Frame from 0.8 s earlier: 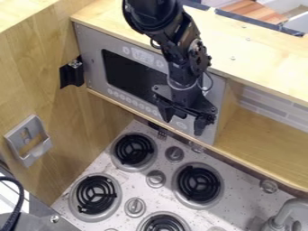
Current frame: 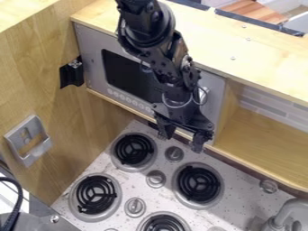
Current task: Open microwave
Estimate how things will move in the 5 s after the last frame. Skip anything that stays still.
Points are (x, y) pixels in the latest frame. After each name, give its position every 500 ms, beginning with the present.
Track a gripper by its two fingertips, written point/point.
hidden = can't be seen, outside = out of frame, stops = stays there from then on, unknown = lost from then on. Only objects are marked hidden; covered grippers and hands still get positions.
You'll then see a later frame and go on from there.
grey microwave door: (147, 83) (147, 83) (147, 83) (147, 83) (147, 85) (144, 89) (137, 95) (134, 98) (130, 100) (131, 100) (134, 98)
black robot gripper: (168, 139)/(197, 152) (174, 130)/(200, 142) (180, 122)/(204, 131) (184, 119)/(202, 126) (183, 121)/(197, 127) (174, 128)/(188, 135) (154, 140)/(170, 148) (138, 145)/(161, 155) (122, 150)/(153, 163) (125, 148)/(155, 161) (132, 146)/(162, 160)

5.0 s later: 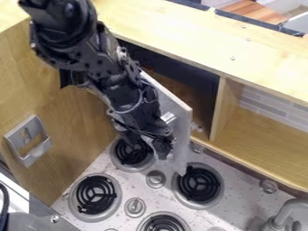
grey microwave door: (134, 98) (134, 98) (135, 97) (135, 97) (126, 102) (116, 108) (105, 113) (87, 119) (80, 121) stops
black robot gripper: (132, 146)/(162, 160) (146, 118)/(178, 131) (166, 103)/(198, 117) (192, 107)/(223, 122) (176, 115)/(208, 130) (151, 122)/(184, 135) (130, 124)/(163, 134) (107, 127)/(141, 134) (94, 118)/(129, 122) (87, 111)/(122, 115) (89, 109)/(124, 113)

